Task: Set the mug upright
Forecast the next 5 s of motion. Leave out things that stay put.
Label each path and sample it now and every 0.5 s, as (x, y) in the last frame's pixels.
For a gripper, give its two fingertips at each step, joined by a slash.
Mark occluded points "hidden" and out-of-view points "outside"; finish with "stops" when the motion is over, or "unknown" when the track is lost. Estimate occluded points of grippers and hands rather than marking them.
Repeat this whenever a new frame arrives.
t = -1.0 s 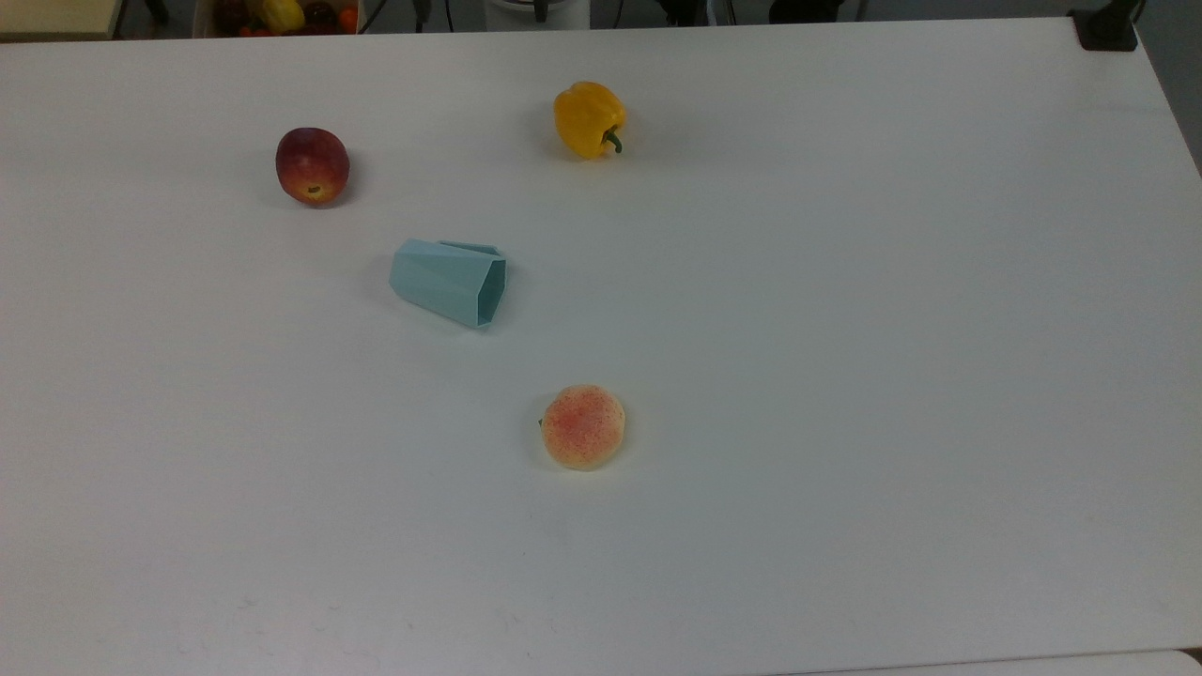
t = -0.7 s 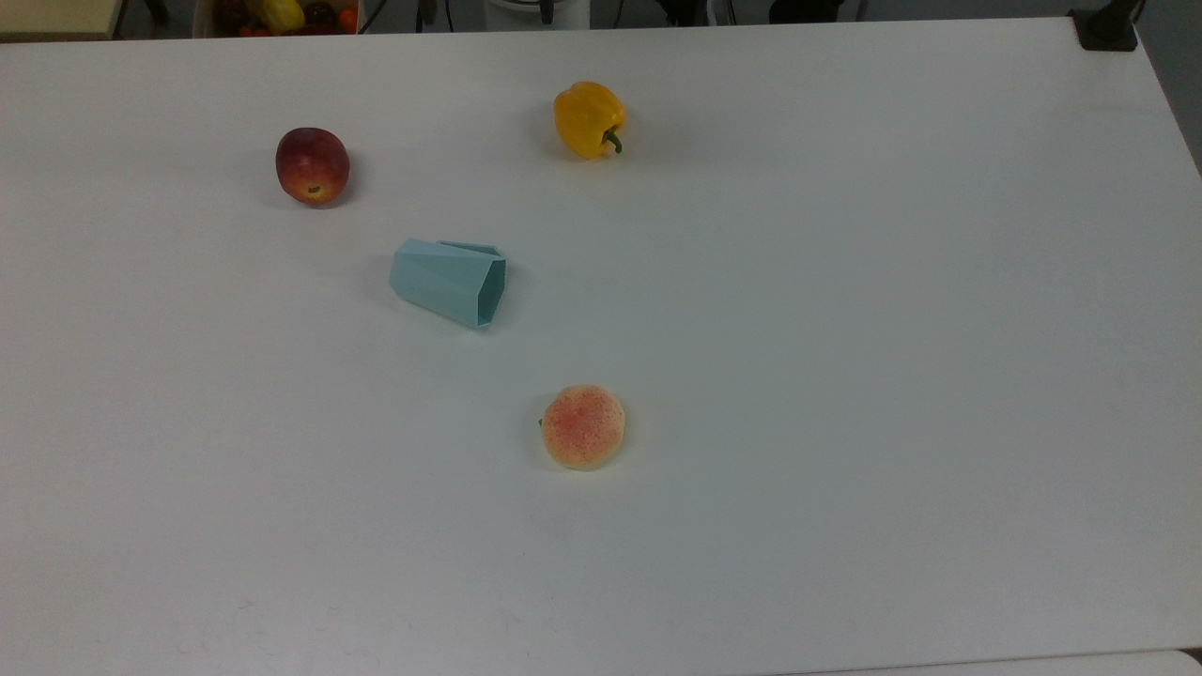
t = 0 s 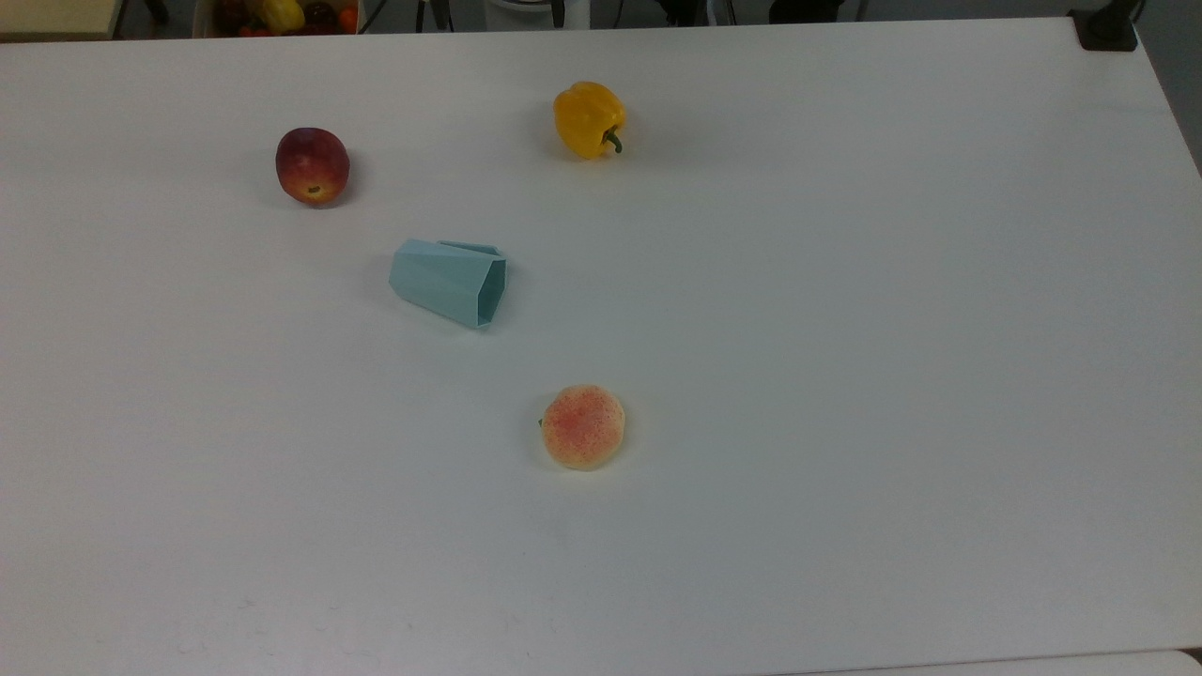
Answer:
light blue hexagonal mug: (449, 282) (449, 282) (449, 282) (449, 282) (449, 282) (449, 282) (449, 282) (443, 280) (436, 274) (474, 213) (506, 162)
gripper: (449, 23)/(555, 22) (449, 24)/(555, 23) (448, 42)/(553, 45) (448, 124)/(548, 153) (495, 208)/(577, 253) (481, 247)/(552, 293) (458, 254)/(525, 297) (404, 248)/(462, 288) (398, 260)/(414, 271) (427, 228)/(436, 232) (467, 146)/(478, 147)

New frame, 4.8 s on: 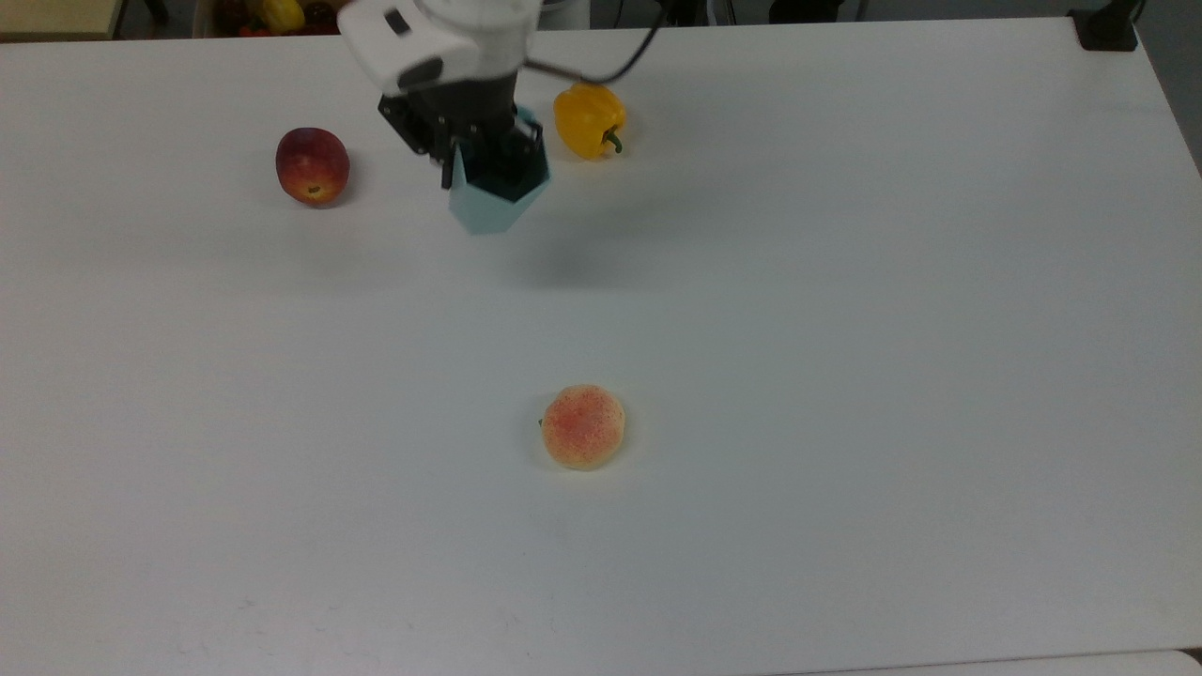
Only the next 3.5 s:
light blue hexagonal mug: (498, 175) (518, 144) (527, 170) (536, 232) (544, 258) stops
gripper: (450, 183)/(460, 186) (487, 135)/(498, 134) (489, 182)/(498, 180) (501, 264)/(509, 262) (512, 290)/(526, 287) (473, 255)/(554, 241) (497, 66)/(600, 58) (497, 28)/(600, 22)

